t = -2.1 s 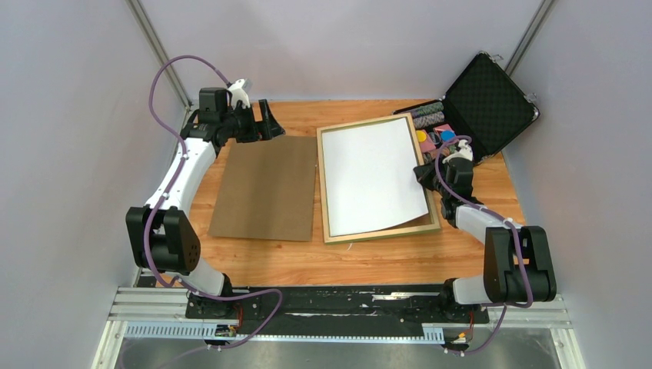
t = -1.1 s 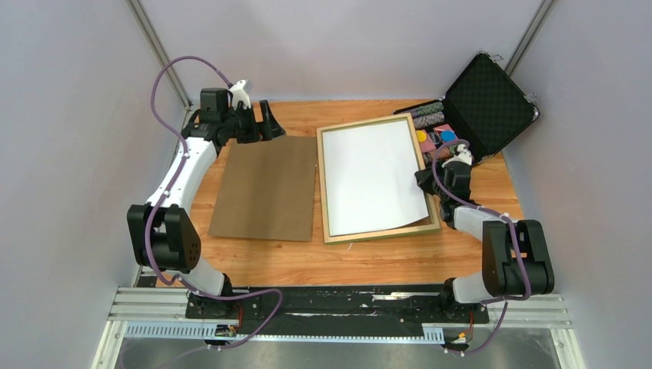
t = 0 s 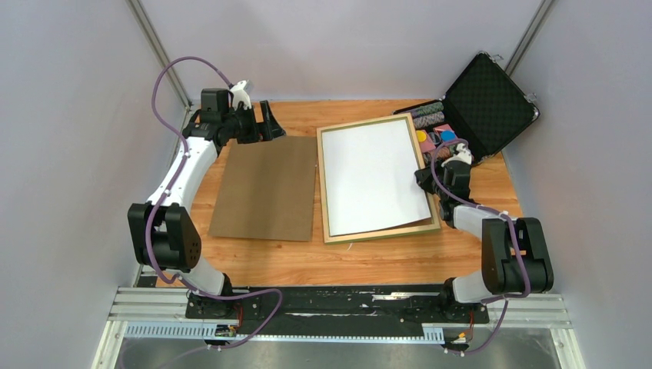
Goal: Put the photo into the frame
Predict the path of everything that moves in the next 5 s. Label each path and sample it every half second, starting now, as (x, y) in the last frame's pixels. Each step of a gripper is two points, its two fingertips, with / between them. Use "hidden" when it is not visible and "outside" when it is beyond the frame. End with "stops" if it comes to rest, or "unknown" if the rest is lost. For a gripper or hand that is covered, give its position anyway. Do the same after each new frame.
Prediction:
robot's left gripper: (263, 136)/(285, 133) (263, 136)/(285, 133) (262, 137)/(284, 135) (246, 147)/(270, 148) (208, 166)/(233, 165) (212, 181)/(234, 178) (220, 186)/(239, 182) (224, 186)/(238, 179) (229, 184)/(237, 179) (235, 175)/(235, 175) (227, 166)/(227, 166)
robot's right gripper: (416, 171)/(419, 173) (418, 167)/(422, 169) (414, 162)/(426, 167) (401, 149)/(420, 150) (331, 152)/(350, 138) (294, 180)/(308, 164) (296, 191)/(311, 179) (298, 194)/(311, 184) (296, 193)/(310, 183) (296, 191)/(310, 181) (299, 171)/(316, 160)

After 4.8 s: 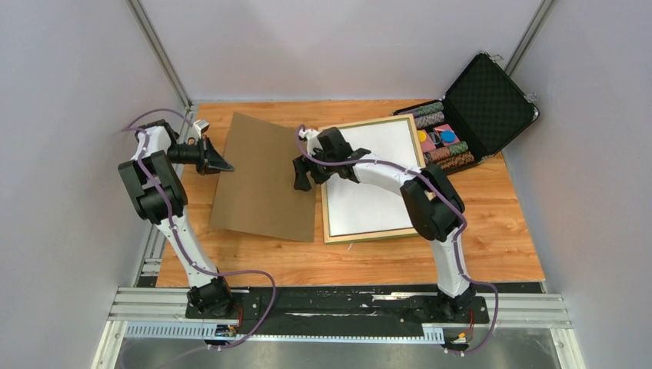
white photo sheet: (373, 177) (373, 177) (373, 177) (373, 177) (373, 177) (373, 177) (373, 177) (367, 179) (354, 182) (346, 182) (344, 182)
wooden picture frame: (373, 178) (373, 178) (373, 178) (373, 178) (373, 178) (373, 178) (373, 178) (367, 180) (354, 182) (346, 183) (345, 182)
brown backing board: (268, 178) (253, 177) (247, 176) (246, 176) (246, 176) (246, 176) (246, 176) (245, 176) stops
robot's left gripper: (233, 169)/(233, 169) (215, 164)/(215, 164) (211, 165)/(211, 165) (210, 165)/(210, 165) (210, 165)/(210, 165) (210, 165)/(210, 165) (210, 165)/(210, 165) (210, 165)/(210, 165) (209, 166)/(209, 166) stops
robot's right gripper: (297, 186)/(312, 176) (327, 152)/(345, 141) (393, 146)/(414, 141) (420, 150)/(434, 148) (420, 157)/(433, 156) (418, 161)/(427, 160) (418, 160)/(422, 160) (409, 160)/(412, 160) (392, 165)/(395, 165) stops

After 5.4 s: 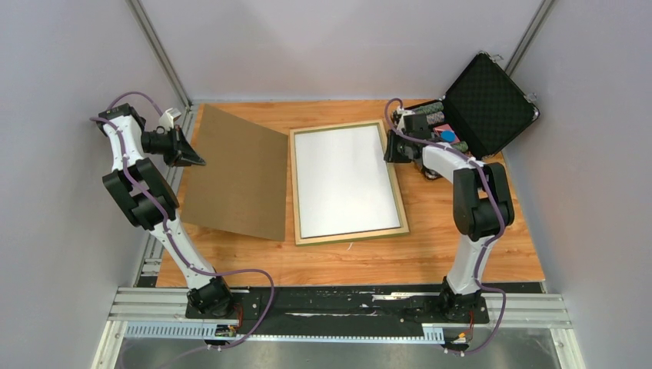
robot's right gripper: (386, 158)/(393, 158) (381, 161)/(385, 161) (362, 159)/(369, 158) (343, 171)/(350, 168) (345, 173)/(352, 170) (347, 175)/(354, 172) (348, 175)/(354, 172) (349, 175)/(355, 172) (344, 173)/(358, 166) (342, 165)/(357, 158) (342, 177)/(357, 170)

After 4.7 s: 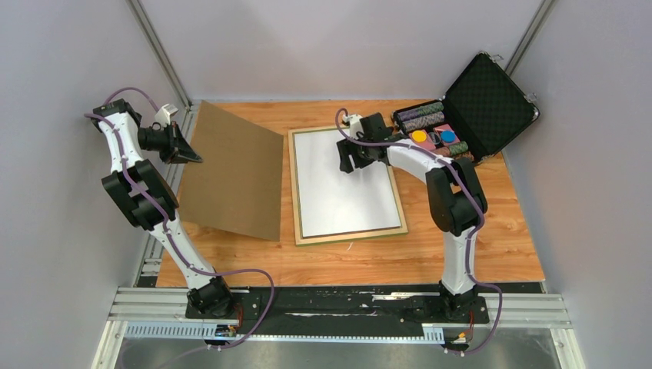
brown backing board: (235, 173) (235, 173) (235, 173) (231, 167) (233, 154) (235, 170) (243, 172) (253, 170) (264, 168) (272, 167) (276, 166)
robot's left gripper: (201, 160)/(201, 160) (201, 160)/(201, 160) (201, 160)/(201, 160) (198, 153)/(198, 153) (202, 142)/(202, 142) (210, 152)/(210, 152) (220, 150)/(223, 149) (240, 149)/(248, 145) (256, 152)/(269, 149) (266, 155)/(279, 153) (269, 156)/(283, 155)
robot's right gripper: (342, 169)/(357, 162) (341, 177)/(356, 171) (341, 176)/(356, 169) (323, 148)/(341, 140) (284, 136)/(299, 132) (281, 148)/(296, 145) (273, 153)/(287, 150) (262, 155)/(274, 152) (264, 148)/(274, 149) (269, 139)/(278, 143) (270, 135)/(279, 138)

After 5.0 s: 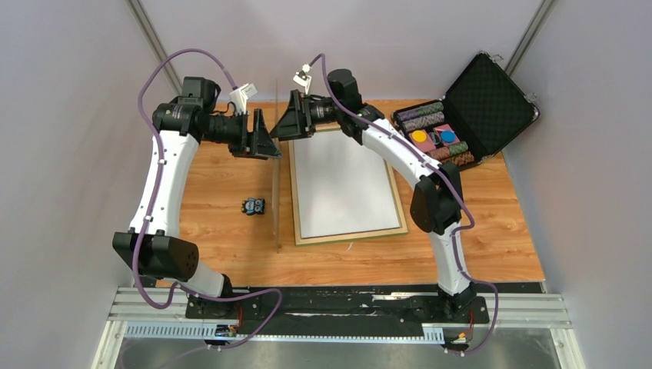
brown backing board: (276, 166) (283, 166) (292, 172) (297, 179) (300, 181) (311, 175) (329, 162) (340, 154) (340, 155) (342, 158) (346, 162)
robot's left gripper: (269, 156)/(283, 155) (266, 156)/(280, 156) (259, 158)/(275, 159) (258, 158)/(274, 160) (255, 159)/(271, 161) (250, 156)/(266, 157) (253, 153)/(269, 153) (265, 141)/(280, 140) (287, 124)/(305, 124) (300, 135)/(318, 136) (298, 146)/(316, 149)
robot's right gripper: (270, 135)/(279, 138) (274, 137)/(285, 140) (288, 139)/(299, 142) (309, 149)/(312, 151) (318, 152)/(318, 152) (335, 150)/(335, 150) (359, 139)/(359, 140) (371, 133)/(372, 133) (372, 135)/(372, 135) stops

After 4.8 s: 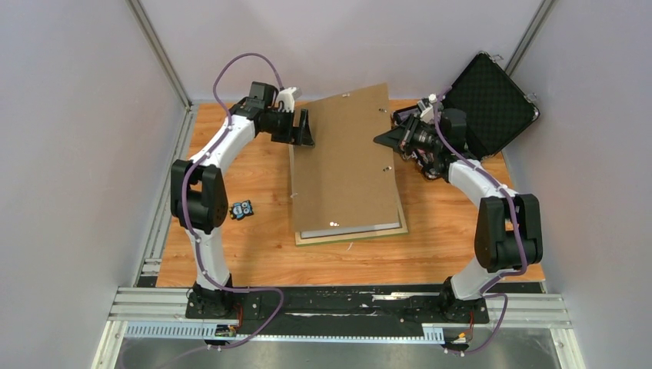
brown backing board: (343, 161) (353, 165) (358, 165) (362, 163) (367, 158) (371, 155) (372, 154) (371, 155) (366, 164) (360, 172) (355, 174)
robot's left gripper: (297, 142)/(316, 145) (297, 155)/(316, 158) (295, 150)/(315, 154) (293, 154)/(313, 158) (311, 180)/(328, 185) (320, 188)/(336, 195) (319, 192)/(334, 199) (308, 179)/(324, 187) (278, 150)/(297, 155) stops
robot's right gripper: (374, 138)/(374, 139) (377, 136)/(377, 136) (384, 136)/(385, 137) (395, 136)/(395, 136) (400, 133)/(400, 133) (402, 132)/(403, 133) (404, 132)/(404, 132) (404, 132)/(404, 133) (396, 141)/(396, 142) (388, 146)/(388, 147) (381, 147)/(381, 147)

